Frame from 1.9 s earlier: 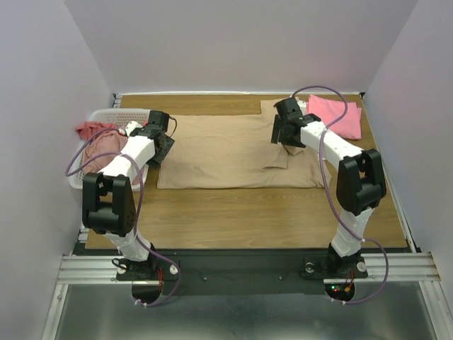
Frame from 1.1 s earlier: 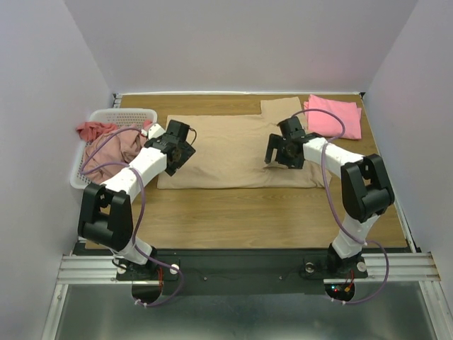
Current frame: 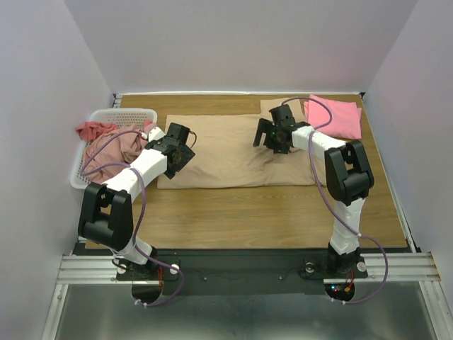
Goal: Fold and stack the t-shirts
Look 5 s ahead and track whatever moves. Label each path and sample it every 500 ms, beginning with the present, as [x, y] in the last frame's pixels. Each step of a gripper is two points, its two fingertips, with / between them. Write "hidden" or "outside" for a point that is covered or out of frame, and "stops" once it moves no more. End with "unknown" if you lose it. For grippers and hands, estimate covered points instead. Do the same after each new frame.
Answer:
left gripper: [171, 178]/[193, 155] [171, 178]/[193, 157] [174, 181]/[197, 159] [174, 183]/[197, 161] [173, 185]/[197, 164] [172, 186]/[196, 163] stops
right gripper: [256, 146]/[282, 153] [253, 137]/[280, 142] [267, 153]/[295, 158] [273, 130]/[299, 135] [273, 149]/[302, 156] [265, 154]/[293, 161] [261, 152]/[289, 158] [258, 147]/[286, 152] [268, 156]/[291, 160] [274, 161]/[288, 163] [274, 152]/[281, 153]

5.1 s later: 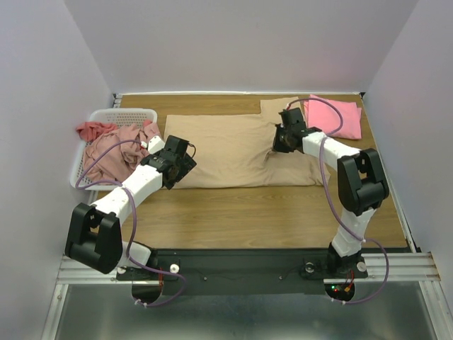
tan t-shirt: [246, 149] [246, 149] [246, 149] [247, 151] [249, 164] [251, 185] stops
left gripper: [169, 188]/[194, 164] [169, 188]/[195, 165] [174, 182]/[200, 161] [184, 174]/[211, 156] [186, 196]/[214, 178] [182, 208]/[212, 186] [178, 170]/[206, 148] [173, 156]/[194, 140] [175, 151]/[193, 139] [174, 153]/[191, 141] [175, 154]/[183, 149]
right gripper: [274, 150]/[280, 152] [262, 147]/[274, 149] [259, 149]/[285, 153] [274, 162]/[301, 168] [282, 185]/[310, 195] [288, 192]/[317, 205] [286, 162]/[314, 174] [284, 156]/[312, 166] [282, 157]/[310, 166] [281, 157]/[310, 166] [280, 153]/[308, 161]

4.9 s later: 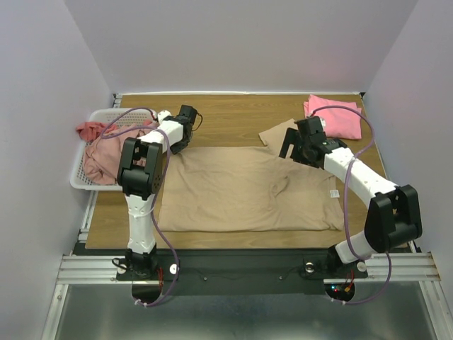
tan t-shirt: [252, 186] [252, 186] [252, 186] [252, 186] [252, 186] [252, 184] [252, 185] [253, 190] [252, 193] stops
left gripper: [175, 154]/[183, 148] [176, 154]/[180, 152] [175, 156]/[179, 154] [175, 157]/[179, 156] [175, 159]/[179, 157] [175, 159]/[179, 158] [175, 164]/[179, 162] [174, 169]/[178, 168] [172, 166]/[176, 165] [171, 167]/[176, 165] [169, 176]/[173, 175]
right gripper: [281, 157]/[309, 166] [278, 135]/[305, 142] [275, 120]/[297, 123] [279, 123]/[294, 125] [280, 123]/[293, 124] [287, 124]/[292, 125] [294, 134]/[298, 135] [303, 147]/[307, 149] [311, 154]/[316, 157] [313, 158]/[318, 162] [317, 165]/[321, 169]

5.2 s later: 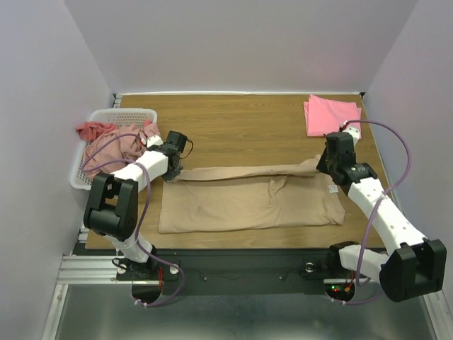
left gripper: [168, 181]/[172, 179] [164, 189]/[179, 178] [160, 200]/[188, 176] [170, 196]/[200, 175] [174, 195]/[205, 176] [174, 197]/[205, 177] [174, 197]/[205, 177] [174, 197]/[205, 177] [174, 197]/[205, 177] [174, 197]/[205, 177] [178, 191]/[210, 172]
right gripper: [319, 169]/[323, 172] [314, 180]/[328, 189] [307, 193]/[333, 208] [295, 188]/[324, 200] [286, 192]/[316, 202] [280, 201]/[311, 210] [278, 207]/[309, 214] [279, 196]/[311, 204] [274, 189]/[305, 196] [261, 200]/[292, 203] [284, 191]/[313, 203]

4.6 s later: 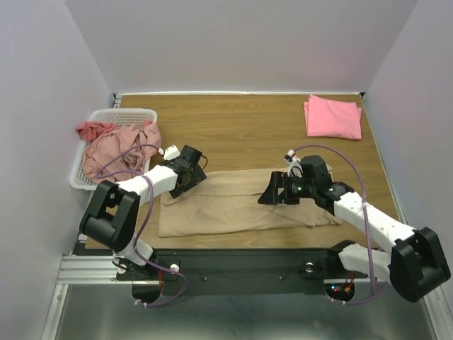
tan t-shirt: [251, 200] [251, 200] [243, 191] [236, 177] [246, 173] [253, 173] [253, 173] [253, 173] [253, 173] [253, 172] [251, 160]
left gripper: [174, 197]/[205, 177] [178, 190]/[211, 171] [181, 199]/[214, 181] [193, 208]/[225, 192] [216, 217]/[249, 203] [224, 220]/[260, 208] [207, 235]/[243, 225] [205, 244]/[233, 237] [214, 244]/[232, 241] [222, 243]/[231, 240] [227, 215]/[232, 211]
right gripper: [259, 203]/[290, 204] [290, 188]/[319, 202] [276, 160]/[303, 170] [249, 126]/[275, 129] [238, 115]/[264, 118] [239, 112]/[264, 115] [264, 171]/[294, 179] [278, 214]/[308, 224] [281, 230]/[304, 238] [285, 233]/[295, 236] [283, 207]/[289, 209]

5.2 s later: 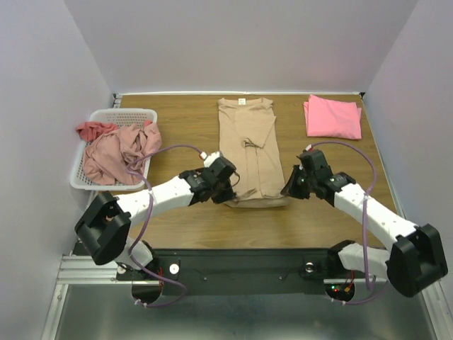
tan t-shirt: [251, 154] [250, 147] stops
left gripper: [228, 200]/[233, 197] [224, 165]/[228, 162] [223, 158]/[228, 155] [221, 153]/[230, 150] [205, 152]/[234, 146] [192, 188]/[222, 179] [196, 186]/[225, 176] [203, 186]/[224, 178] [215, 188]/[224, 184] [220, 187]/[224, 184] [221, 188]/[225, 185]
right gripper: [282, 193]/[287, 195] [271, 157]/[276, 159] [273, 155]/[278, 157] [273, 148]/[281, 152] [265, 143]/[291, 153] [240, 160]/[268, 164] [236, 149]/[262, 153] [241, 142]/[266, 146] [271, 172]/[293, 179] [276, 187]/[294, 193] [279, 186]/[289, 190]

